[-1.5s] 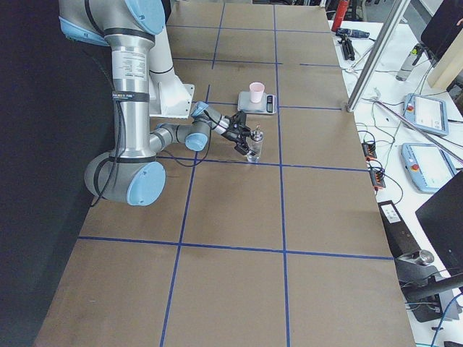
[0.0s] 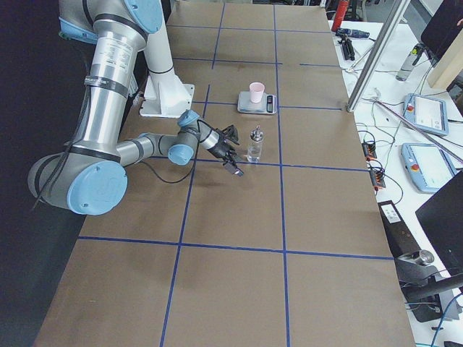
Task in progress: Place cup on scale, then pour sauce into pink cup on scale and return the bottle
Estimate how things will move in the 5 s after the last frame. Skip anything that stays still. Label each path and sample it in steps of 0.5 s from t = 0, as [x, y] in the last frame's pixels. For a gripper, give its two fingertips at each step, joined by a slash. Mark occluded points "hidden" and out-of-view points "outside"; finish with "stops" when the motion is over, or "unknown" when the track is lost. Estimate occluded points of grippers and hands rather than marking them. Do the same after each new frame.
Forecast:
robot gripper: [241, 174]/[244, 163] [249, 199]/[250, 185] [253, 225]/[253, 210] [249, 255]/[249, 239] [250, 256]/[251, 240] [252, 256]/[253, 240] [251, 257]/[252, 241] [249, 258]/[250, 242] stops

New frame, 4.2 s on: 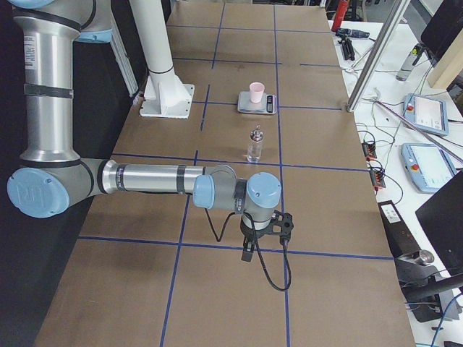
robot gripper: [246, 260]/[247, 244] [246, 259]/[247, 243] [246, 257]/[247, 241] [250, 252]/[251, 237] stops

